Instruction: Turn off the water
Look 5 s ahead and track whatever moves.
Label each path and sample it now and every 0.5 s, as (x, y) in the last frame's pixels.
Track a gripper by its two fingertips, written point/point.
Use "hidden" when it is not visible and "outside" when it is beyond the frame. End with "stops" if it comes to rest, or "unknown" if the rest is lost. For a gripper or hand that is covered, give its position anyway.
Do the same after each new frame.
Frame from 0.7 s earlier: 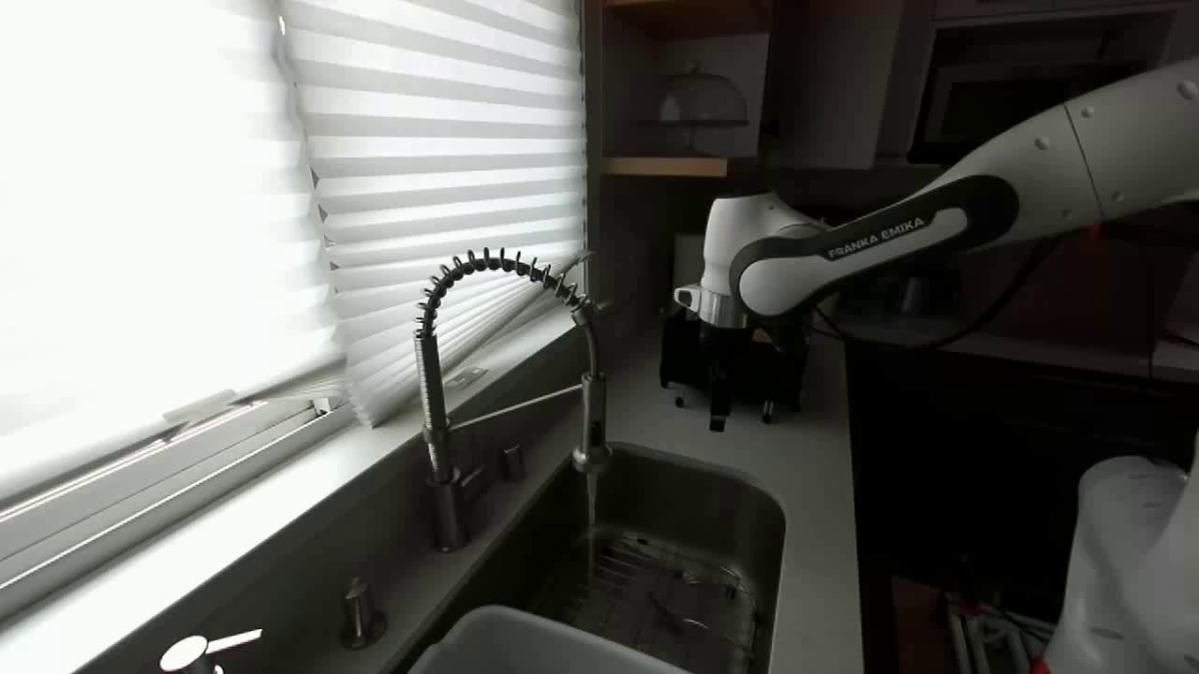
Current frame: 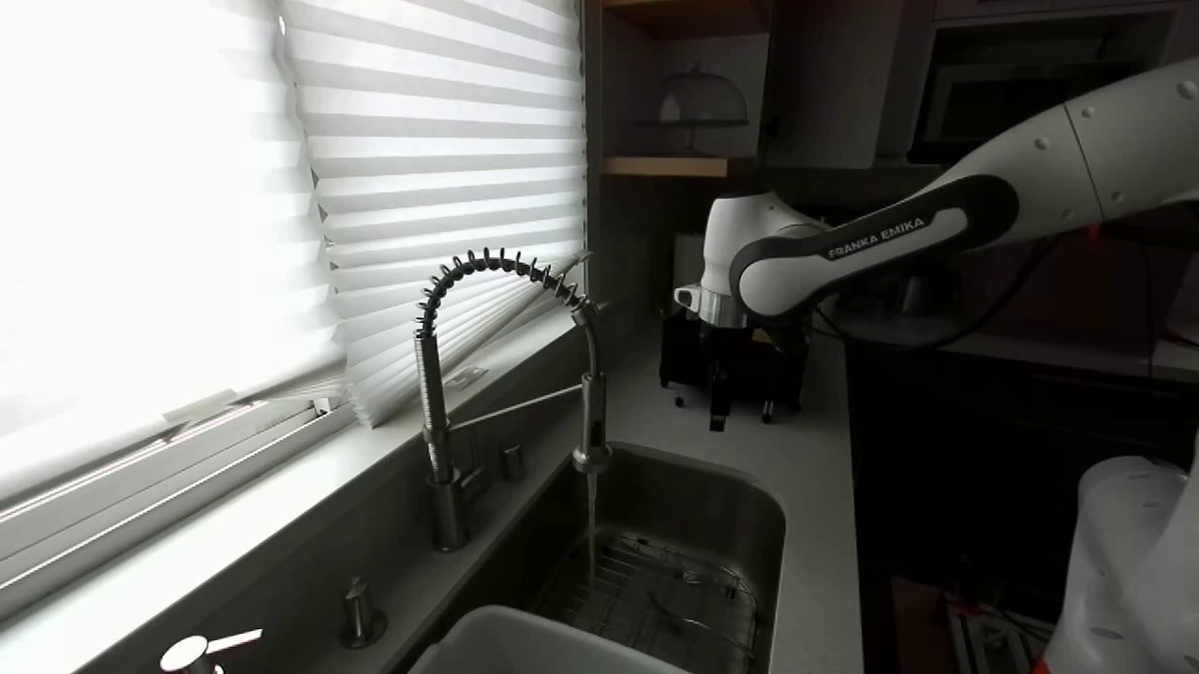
gripper: (716, 398)/(717, 429) (709, 397)/(709, 426) (656, 381)/(659, 402) (589, 388)/(595, 405) (569, 397)/(574, 413) (543, 405)/(550, 418) (515, 412)/(523, 422) (495, 422)/(503, 429) (480, 430)/(490, 438) (474, 431)/(485, 440) (468, 432)/(479, 438)

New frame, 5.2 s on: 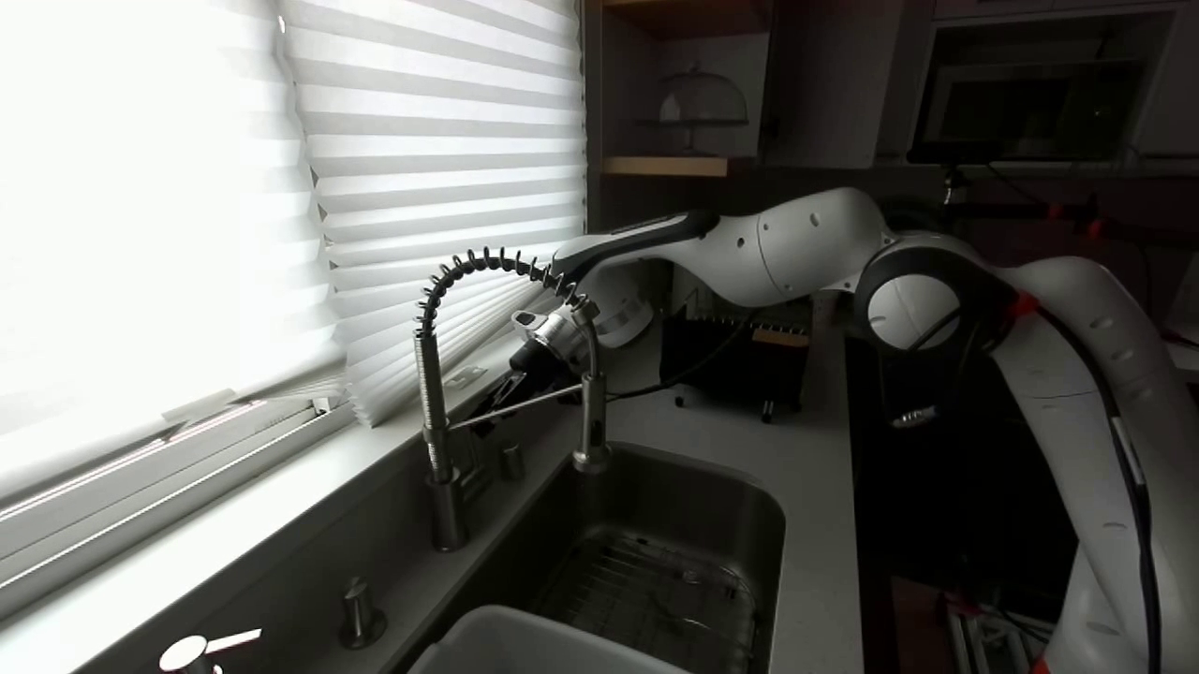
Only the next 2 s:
gripper: (468, 432)/(478, 437) (478, 436)/(486, 441) (537, 435)/(547, 444) (603, 427)/(617, 439) (660, 409)/(681, 423)

